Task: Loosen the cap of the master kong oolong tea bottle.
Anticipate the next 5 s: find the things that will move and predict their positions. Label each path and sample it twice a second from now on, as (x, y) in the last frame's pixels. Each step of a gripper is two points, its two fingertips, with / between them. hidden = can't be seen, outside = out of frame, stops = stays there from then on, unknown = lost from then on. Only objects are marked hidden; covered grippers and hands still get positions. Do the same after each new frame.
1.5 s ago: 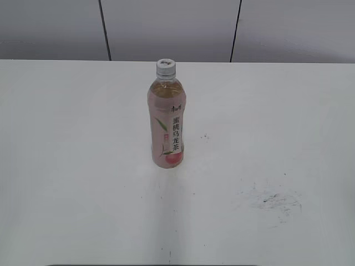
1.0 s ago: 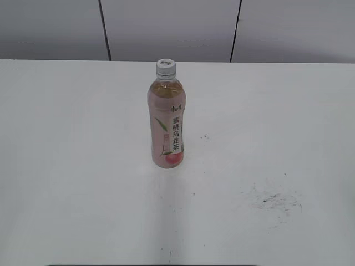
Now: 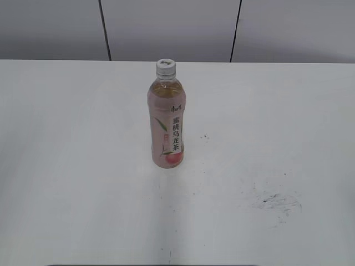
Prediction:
pink oolong tea bottle: (167, 118) (167, 118) (167, 118) (167, 118) (167, 118) (167, 118) (176, 125) (190, 136) (205, 147) (207, 149) (207, 149)
white bottle cap: (166, 66) (166, 66) (166, 66) (166, 66) (166, 66) (166, 66) (177, 73) (194, 83) (211, 94) (214, 95) (214, 95)
robot's left gripper: outside outside (45, 97)/(63, 104) (102, 146)/(123, 166) (130, 124)/(149, 143) (156, 116)/(174, 133) (168, 104)/(183, 117) (186, 113)/(197, 128) (212, 136)/(224, 153) stops

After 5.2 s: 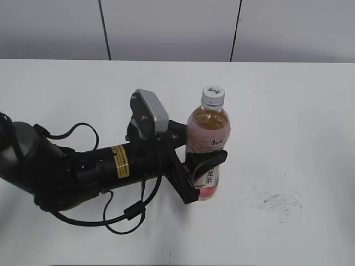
robot's right gripper: outside (297, 81)/(318, 81) (203, 85)/(227, 81) (202, 100)/(220, 96) (213, 106)/(210, 91) (203, 112)/(197, 79) (189, 65)/(228, 61) (186, 81)/(221, 79) (191, 95)/(219, 93) (206, 102)/(206, 88) (209, 106)/(197, 85)

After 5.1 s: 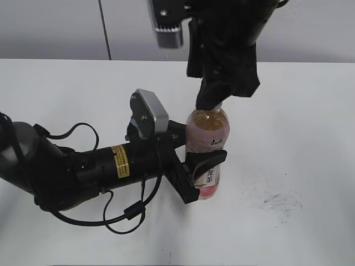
robot's right gripper: (204, 104)/(194, 78) (186, 62)/(221, 59) (196, 94)/(228, 91) (202, 102)/(218, 97) (216, 107)/(207, 92) (206, 104)/(199, 72) (187, 56)/(227, 53) (199, 98)/(230, 94) (209, 102)/(218, 91) (217, 105)/(207, 90) (209, 110)/(201, 77)

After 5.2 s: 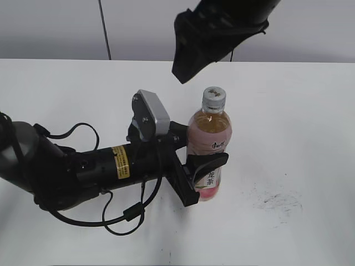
white bottle cap: (214, 96) (214, 96) (214, 96) (214, 97) hidden hidden hidden (305, 191) (302, 194) (300, 198) (300, 198)
robot's left gripper: (214, 138)/(225, 156) (214, 138)/(225, 156) (215, 139)/(226, 156) (215, 139)/(226, 156) (215, 139)/(226, 156) (215, 139)/(226, 156) (215, 139)/(226, 156) (215, 139)/(226, 157) (215, 139)/(226, 157) (206, 142)/(221, 164) (167, 128)/(182, 147)
robot's right gripper: (183, 75)/(210, 58) (191, 87)/(224, 84) (193, 87)/(221, 85) (198, 100)/(224, 97) (213, 106)/(213, 91) (219, 96)/(214, 80) (299, 84)/(314, 77) (303, 185)/(318, 183) (288, 198)/(315, 194) (288, 189)/(319, 185) (292, 177)/(323, 174)

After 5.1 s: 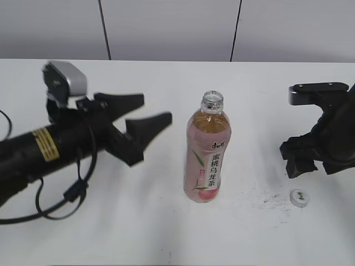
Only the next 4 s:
robot's left gripper: (146, 97)/(164, 111) (24, 46)/(50, 40) outside outside stops
robot's right gripper: (292, 175)/(324, 172) (300, 177)/(333, 172) outside outside outside stops

